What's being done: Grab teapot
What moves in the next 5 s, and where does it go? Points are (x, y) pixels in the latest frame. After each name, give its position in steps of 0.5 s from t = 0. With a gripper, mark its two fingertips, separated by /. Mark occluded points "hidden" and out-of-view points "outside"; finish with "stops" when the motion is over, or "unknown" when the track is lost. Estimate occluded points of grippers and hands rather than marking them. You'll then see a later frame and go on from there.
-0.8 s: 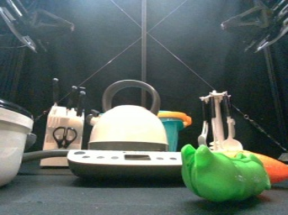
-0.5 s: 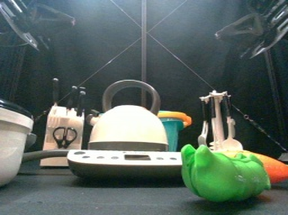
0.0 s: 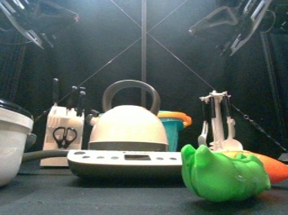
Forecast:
white toy teapot: (128, 120) (128, 120) (128, 120) (128, 120) (128, 120) (128, 120) (127, 120) (126, 120) (126, 119) (129, 114) (131, 111)
left gripper: (77, 18)/(53, 47) (78, 22)/(53, 51) (76, 34)/(51, 57) (75, 39)/(49, 59) (73, 43)/(47, 61) (72, 48)/(45, 63) (71, 50)/(44, 65) (70, 53)/(44, 66) (69, 54)/(43, 68) stops
right gripper: (190, 31)/(220, 55) (173, 33)/(208, 53) (175, 35)/(200, 53) (166, 41)/(186, 57) (158, 47)/(171, 62) (150, 53)/(157, 67) (145, 67)/(152, 77) (139, 80)/(146, 87) (135, 90)/(142, 94) (135, 84)/(142, 88) (135, 81)/(141, 85)

